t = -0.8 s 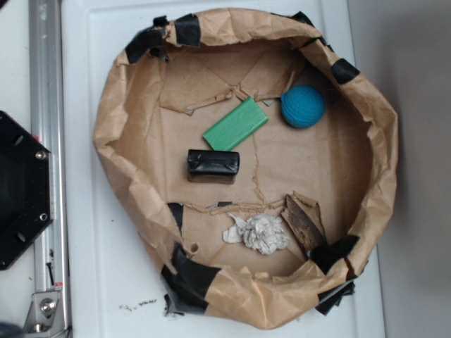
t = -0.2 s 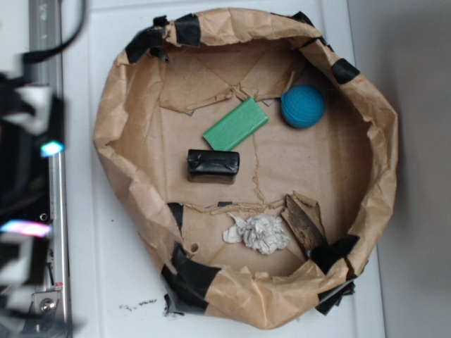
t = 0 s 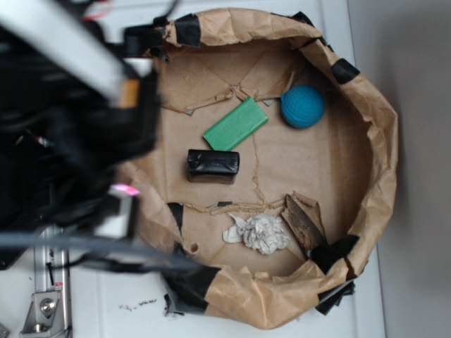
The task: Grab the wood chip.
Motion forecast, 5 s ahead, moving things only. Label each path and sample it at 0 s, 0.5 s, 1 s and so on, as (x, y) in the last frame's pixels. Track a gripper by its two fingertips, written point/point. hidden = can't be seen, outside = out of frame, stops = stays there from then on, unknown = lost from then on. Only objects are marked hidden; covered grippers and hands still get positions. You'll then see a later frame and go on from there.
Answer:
brown wood chip: (305, 227) (305, 227) (305, 227) hidden hidden (285, 207) (285, 207) hidden hidden hidden hidden
crumpled white paper: (259, 233) (259, 233) (259, 233) (259, 233) hidden (247, 196) (247, 196) hidden hidden hidden hidden
robot's right gripper: (143, 95)/(134, 187) (274, 117)/(256, 196) (324, 164)/(295, 224) (336, 199)/(300, 249) (331, 197)/(305, 236) (304, 154)/(294, 178) (270, 124)/(265, 152) (303, 152)/(273, 202) (323, 170)/(280, 213) (316, 188)/(284, 220) (310, 179)/(287, 206)

